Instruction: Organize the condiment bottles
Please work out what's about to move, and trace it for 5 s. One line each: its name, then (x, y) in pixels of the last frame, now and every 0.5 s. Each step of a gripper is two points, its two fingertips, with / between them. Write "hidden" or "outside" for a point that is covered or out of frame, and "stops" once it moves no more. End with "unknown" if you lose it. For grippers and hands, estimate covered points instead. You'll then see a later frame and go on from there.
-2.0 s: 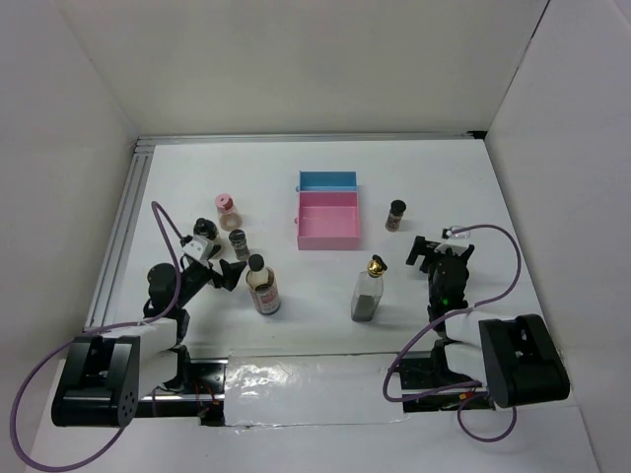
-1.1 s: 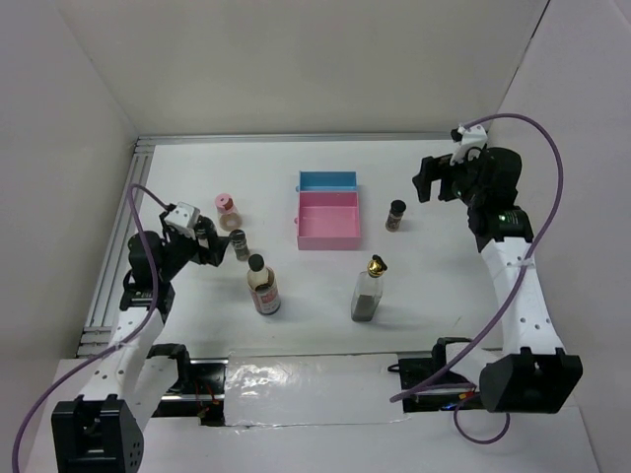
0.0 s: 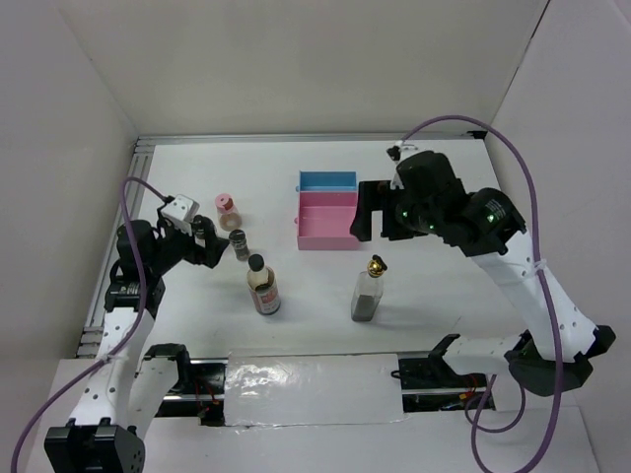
clear glass bottle with gold pourer: (368, 291) (368, 291) (368, 291) (368, 291) (368, 291) (364, 283) (352, 219) (358, 157) (345, 150) (341, 146) (343, 155)
robot's right gripper: (353, 228)/(391, 225) (356, 250)/(396, 251) (360, 264)/(398, 265) (361, 268)/(392, 268) (364, 267)/(380, 266) (359, 258)/(375, 257) (340, 186)/(357, 182) (346, 116)/(361, 113) (333, 102)/(347, 100) (332, 104)/(346, 102) (334, 116)/(347, 114)

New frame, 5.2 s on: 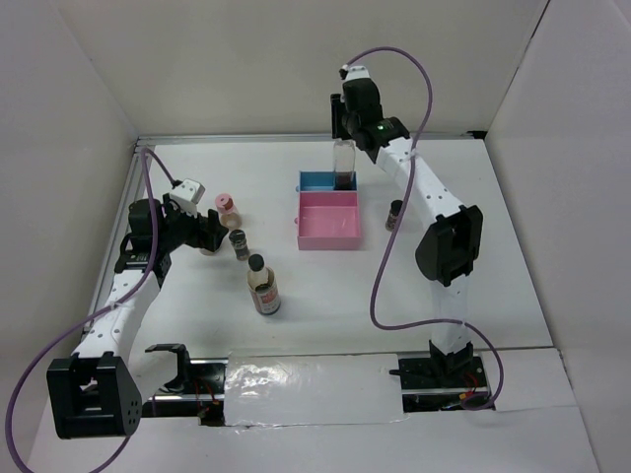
red-labelled bottle with black cap: (263, 287) (263, 287) (263, 287) (263, 287) (263, 287) (263, 287) (263, 286) (263, 278) (264, 226) (293, 171) (309, 153)
robot's left gripper: (199, 216)/(227, 228) (199, 216)/(227, 227) (211, 211)/(235, 232) (221, 227)/(233, 261) (239, 241)/(243, 276) (259, 250)/(259, 282) (263, 251)/(263, 277) (265, 256)/(265, 269) (261, 184)/(267, 195) (294, 131)/(303, 140) (309, 116)/(317, 124)
robot's right gripper: (335, 125)/(348, 124) (337, 130)/(350, 129) (328, 138)/(361, 136) (334, 134)/(367, 131) (348, 143)/(382, 140) (359, 153)/(395, 150) (366, 157)/(402, 155) (374, 159)/(410, 158) (395, 169)/(429, 175) (406, 168)/(439, 176) (410, 171)/(442, 180)

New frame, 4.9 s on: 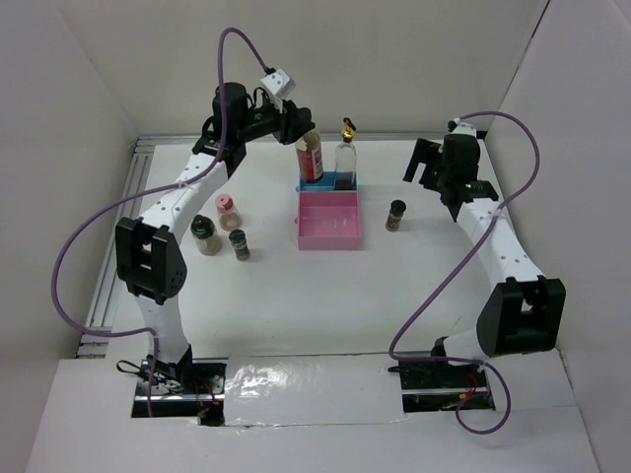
red-labelled bottle with black cap: (309, 152) (311, 159) (312, 162) stops
small brown spice jar with black cap: (395, 216) (395, 216) (395, 216) (395, 216) (395, 216) (395, 215) (384, 209) (347, 184) (339, 200) (341, 205) (343, 207)
robot's left gripper: (307, 115)/(315, 123) (311, 120)/(319, 128) (313, 127)/(320, 135) (315, 140)/(322, 148) (312, 132)/(326, 150) (309, 124)/(327, 145) (287, 111)/(310, 135) (233, 155)/(263, 171) (219, 168)/(250, 181) stops
robot's right gripper: (409, 170)/(441, 178) (410, 173)/(442, 181) (408, 178)/(440, 185) (395, 196)/(424, 201) (384, 210)/(411, 212) (386, 213)/(401, 213) (384, 209)/(399, 208) (342, 186)/(358, 181) (333, 201)/(348, 196) (334, 208)/(349, 205) (336, 209)/(350, 206)

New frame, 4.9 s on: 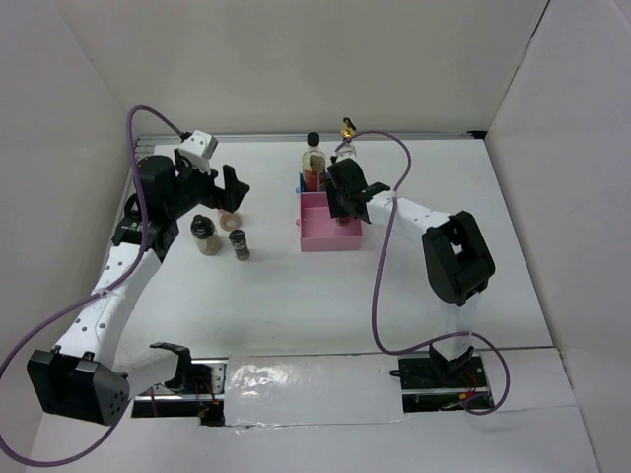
small dark spice jar with black cap: (240, 245) (240, 245) (240, 245) (240, 245) (240, 245) (240, 245) (240, 245) (240, 245) (240, 241) (251, 225) (288, 188)
robot's left gripper: (218, 173)/(248, 185) (221, 183)/(249, 196) (225, 191)/(251, 209) (224, 214)/(246, 235) (222, 228)/(243, 245) (224, 232)/(244, 249) (227, 237)/(245, 252) (229, 235)/(247, 251) (234, 237)/(245, 246) (236, 225)/(247, 234) (285, 178)/(294, 190)
robot's right gripper: (336, 209)/(350, 207) (337, 207)/(352, 205) (328, 207)/(357, 203) (324, 202)/(355, 197) (360, 200)/(361, 200) (369, 222)/(369, 222) (361, 225)/(361, 225) (364, 223)/(364, 223) (370, 224)/(372, 224) (373, 226)/(375, 226) (388, 226)/(389, 227)

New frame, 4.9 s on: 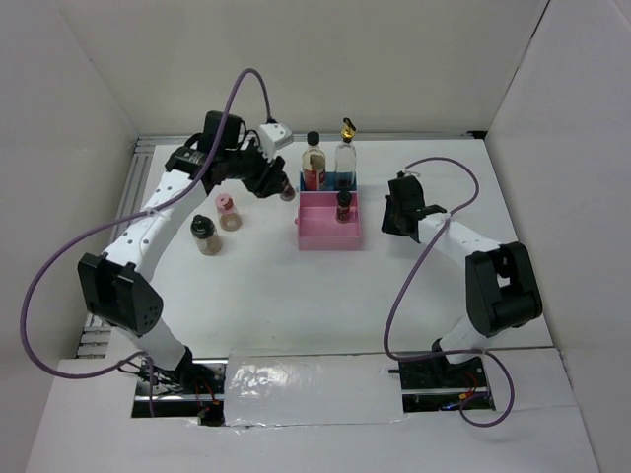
small dark spice jar with black cap: (282, 186) (306, 192) (315, 193) (314, 199) (314, 202) stops
robot's left gripper: (275, 177)/(284, 190) (307, 187)/(316, 199) (309, 189)/(317, 200) (310, 191)/(318, 201) (309, 197)/(317, 207) (306, 193)/(320, 209) (302, 189)/(320, 208) (255, 174)/(281, 191) (178, 214)/(208, 218) (185, 226)/(213, 231) (195, 227)/(218, 233)
robot's right gripper: (387, 227)/(388, 227) (395, 230)/(396, 230) (397, 231)/(398, 231) (398, 229)/(399, 230) (398, 228)/(400, 229) (399, 226)/(401, 226) (399, 224)/(402, 225) (394, 229)/(397, 229) (381, 233)/(383, 233) stops

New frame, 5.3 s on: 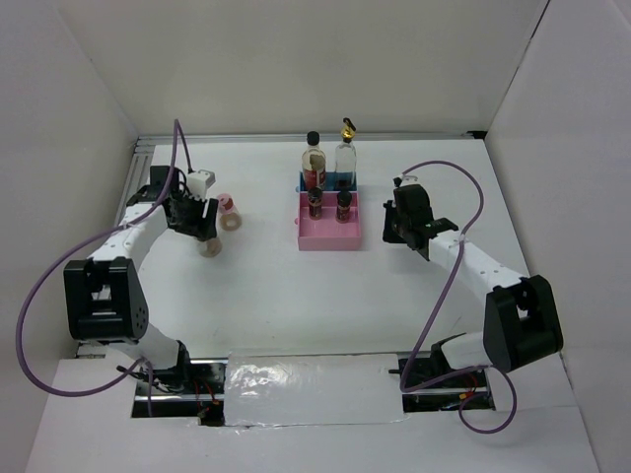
wide beige shaker with black lid: (206, 237) (254, 210) (336, 212) (344, 212) (343, 216) (342, 222) stops
robot's left gripper: (194, 228)/(215, 234) (247, 179)/(265, 194) (332, 204)/(343, 222) (338, 198)/(350, 217) (337, 203)/(349, 220) (338, 210)/(350, 228) (337, 209)/(352, 230) (338, 192)/(355, 215) (258, 160)/(285, 178) (203, 190)/(232, 197) (218, 200)/(235, 205)
robot's right gripper: (384, 233)/(386, 233) (387, 231)/(389, 232) (392, 237)/(394, 237) (398, 239)/(400, 239) (398, 239)/(400, 239) (398, 239)/(401, 239) (398, 239)/(402, 239) (396, 239)/(401, 239) stops

